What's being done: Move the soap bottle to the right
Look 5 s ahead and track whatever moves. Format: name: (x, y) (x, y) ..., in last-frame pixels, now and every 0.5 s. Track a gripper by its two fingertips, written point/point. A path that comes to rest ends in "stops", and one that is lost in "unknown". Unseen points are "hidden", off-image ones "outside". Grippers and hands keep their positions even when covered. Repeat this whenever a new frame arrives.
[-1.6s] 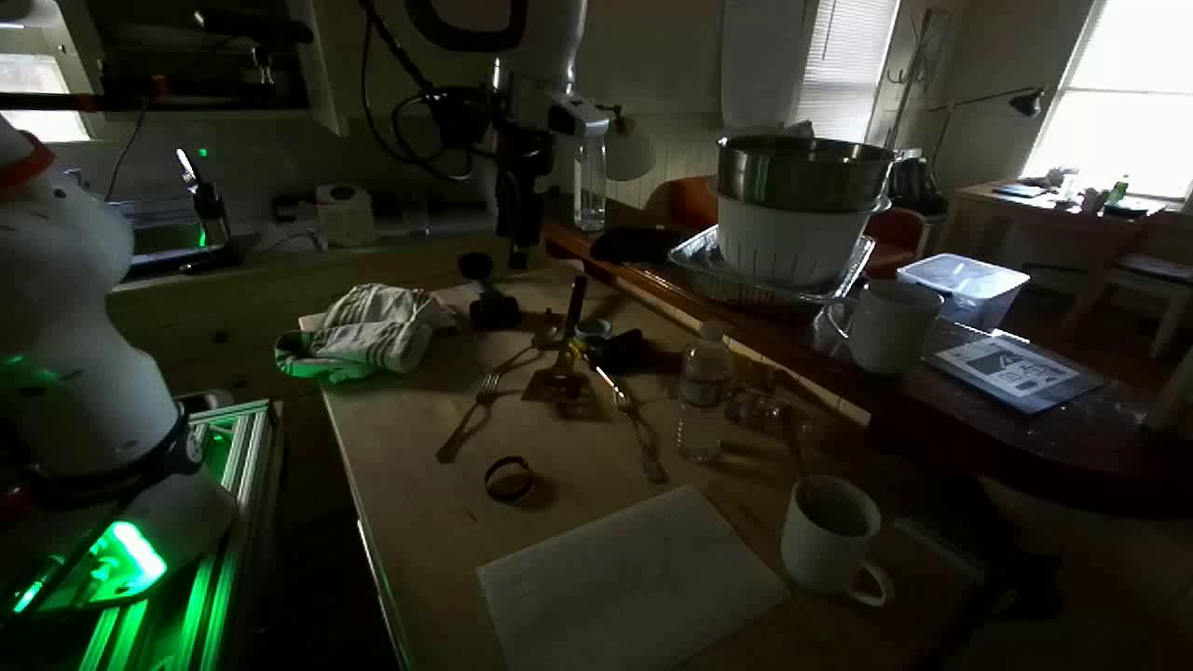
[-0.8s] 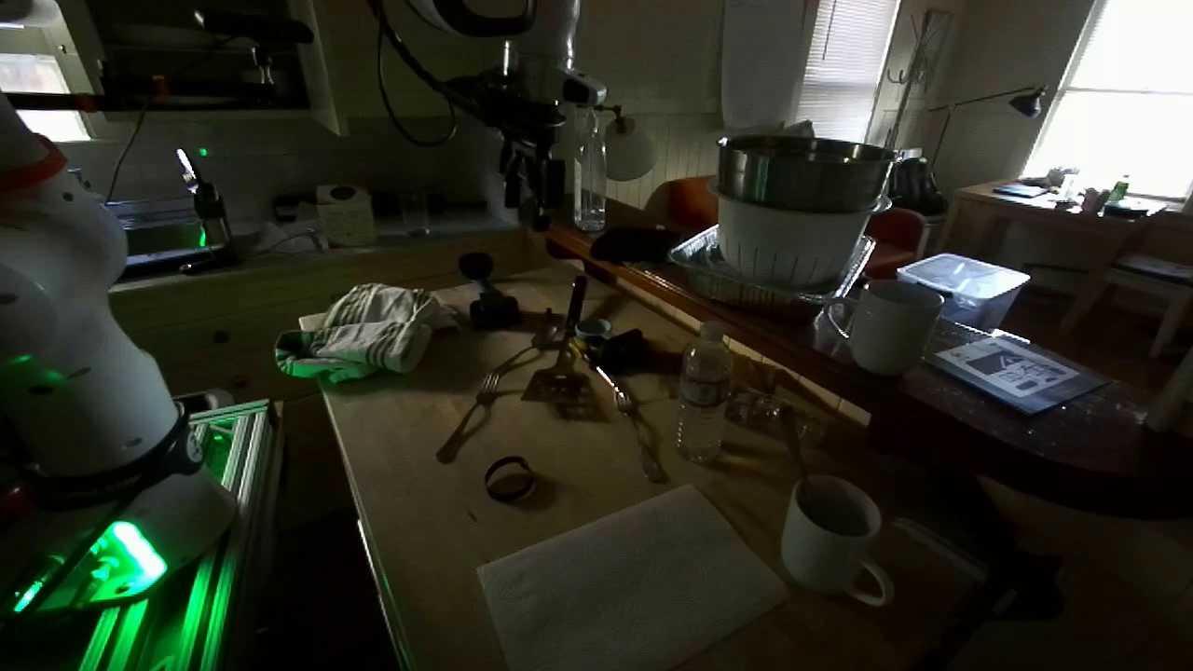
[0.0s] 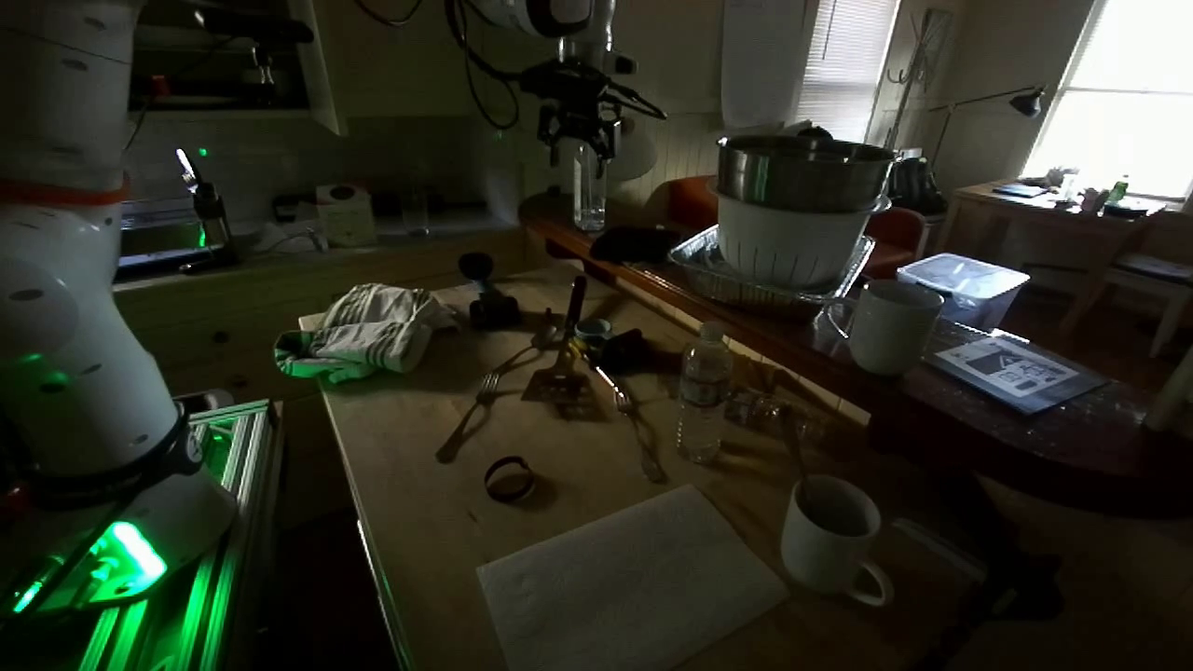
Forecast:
clear soap pump bottle: (589, 175) (589, 175) (589, 175) (589, 175) (589, 175) (591, 175) (591, 175) (587, 175) (582, 156) (566, 103) (539, 82)
gripper: (599, 178)/(557, 168) (606, 145)/(563, 144) (616, 132)/(573, 135) (611, 129)/(570, 132) (618, 120)/(578, 127) (613, 121)/(585, 126) (606, 125)/(585, 129) (598, 127)/(583, 128) (594, 110)/(578, 111) (581, 37)/(564, 39) (556, 13)/(542, 16)

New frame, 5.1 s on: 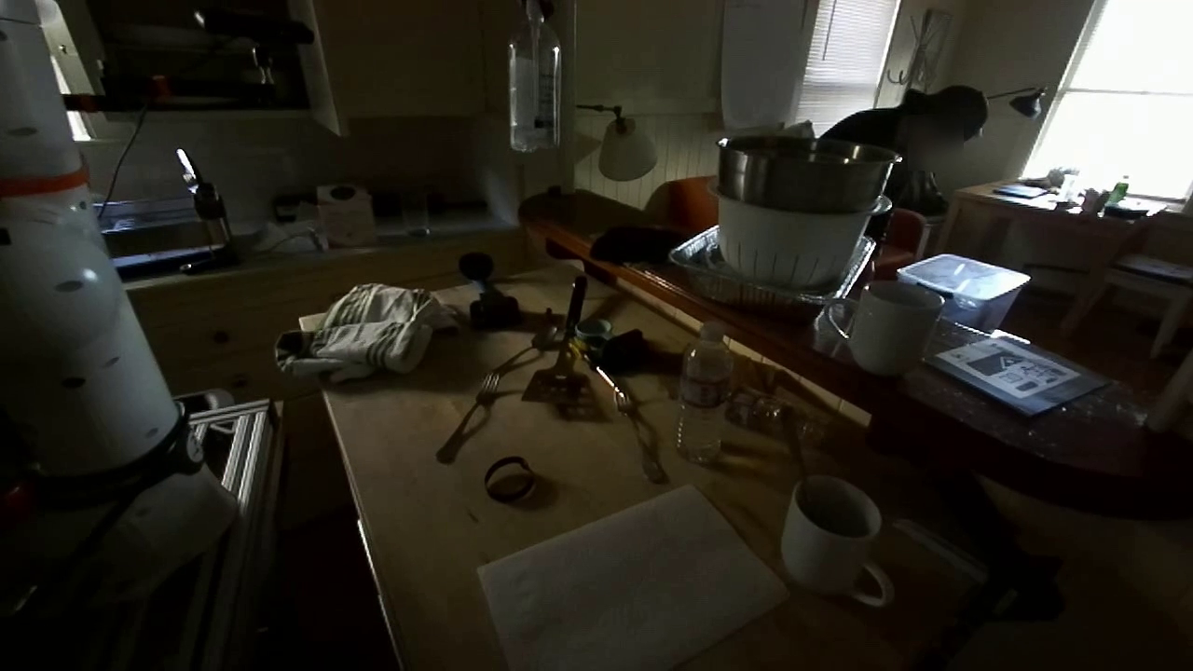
clear soap pump bottle: (535, 80) (528, 98) (522, 116) (504, 144) (444, 213) (472, 244) (501, 275) (518, 300) (526, 320) (542, 335) (555, 360)
gripper: (552, 15)/(539, 18) (507, 40)/(499, 43) (513, 44)/(505, 47) (538, 64)/(537, 69) (463, 123)/(478, 128) (446, 144)/(465, 148) (486, 205)/(509, 202) (507, 240)/(534, 235) (506, 249)/(534, 244) (524, 273)/(551, 267) (538, 297)/(565, 290)

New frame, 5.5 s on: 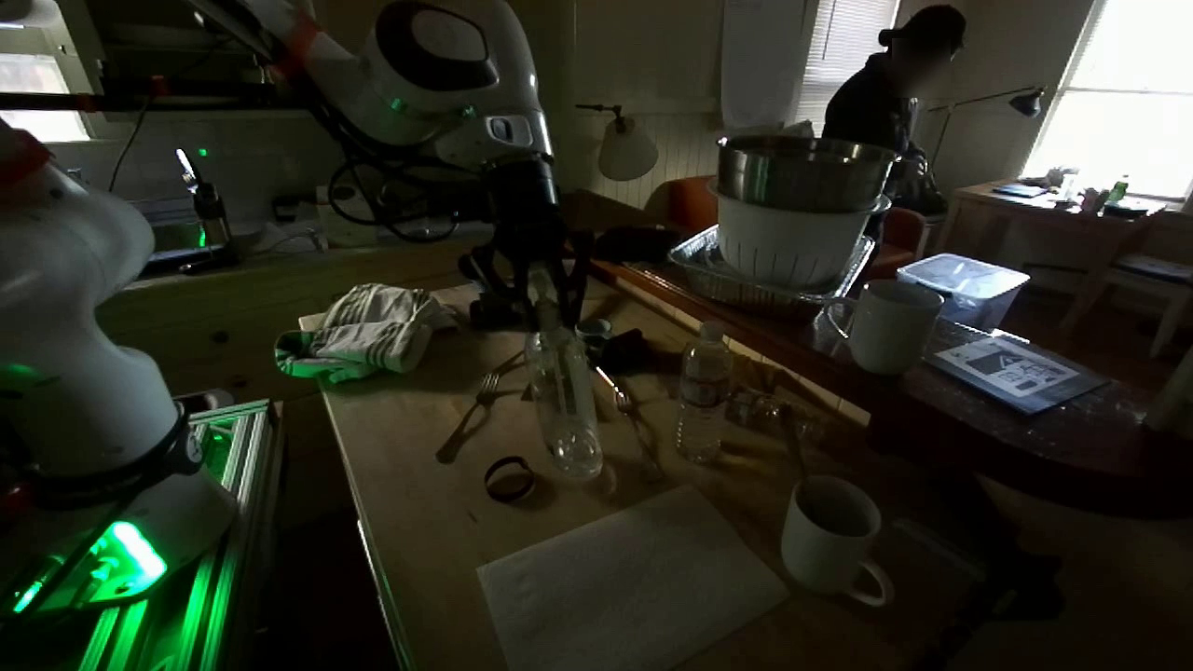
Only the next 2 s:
gripper: (538, 333)/(567, 326) (536, 342)/(573, 335) (521, 287)/(588, 271) (467, 200)/(529, 189) (375, 116)/(448, 120)

